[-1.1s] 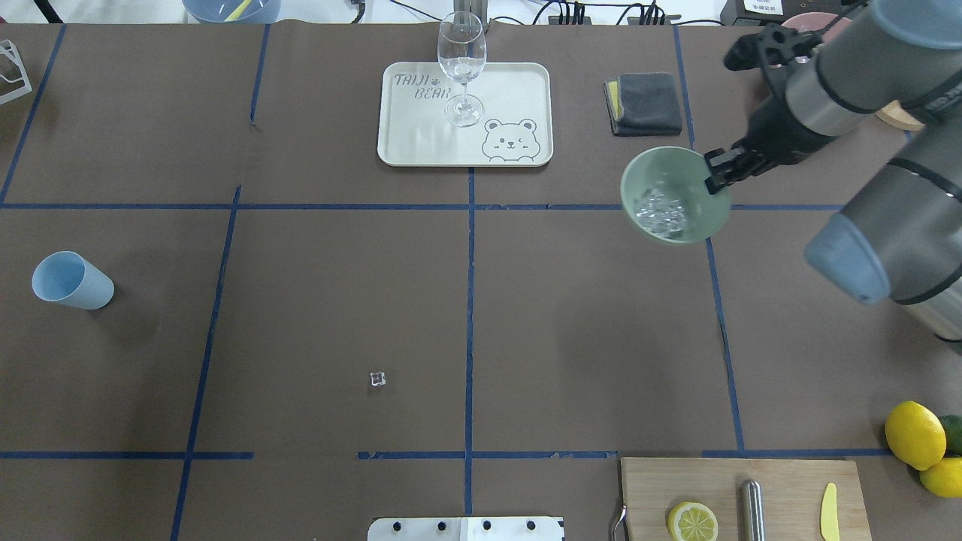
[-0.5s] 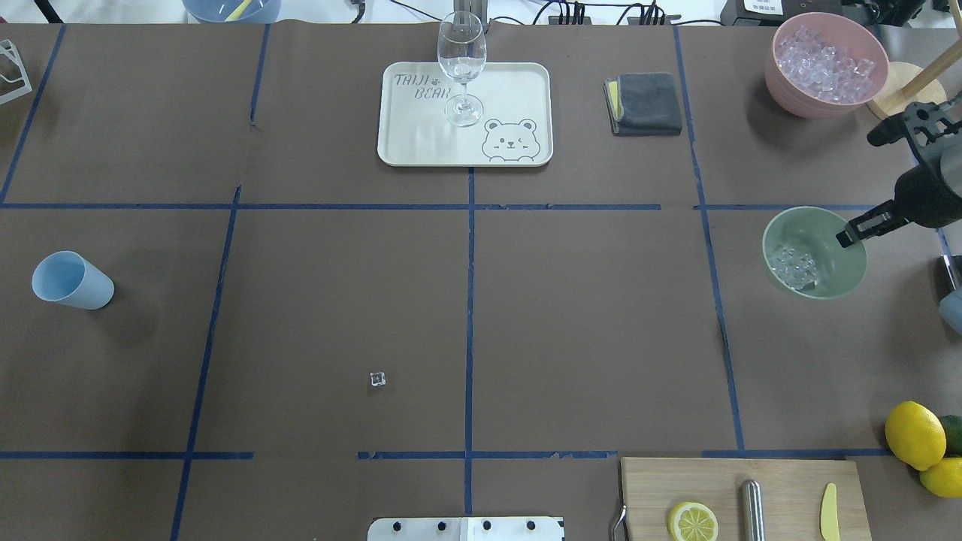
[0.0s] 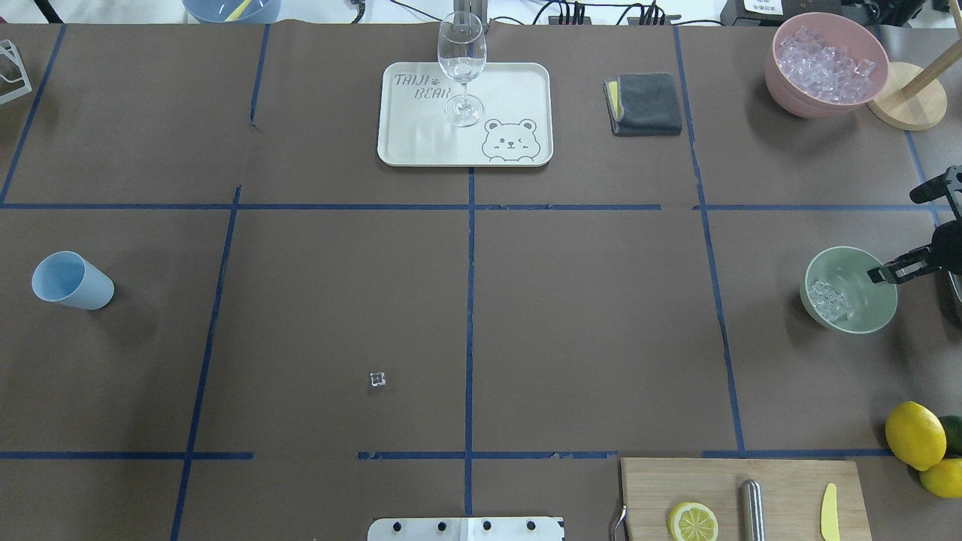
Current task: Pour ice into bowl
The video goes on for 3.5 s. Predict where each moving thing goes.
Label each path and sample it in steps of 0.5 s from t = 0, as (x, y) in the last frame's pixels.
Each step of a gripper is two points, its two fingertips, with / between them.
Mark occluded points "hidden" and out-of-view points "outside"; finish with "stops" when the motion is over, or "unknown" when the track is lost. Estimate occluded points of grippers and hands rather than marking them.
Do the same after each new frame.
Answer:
robot's right gripper: (872, 276)/(874, 275) (864, 278)/(879, 270) (920, 223)/outside outside outside stops

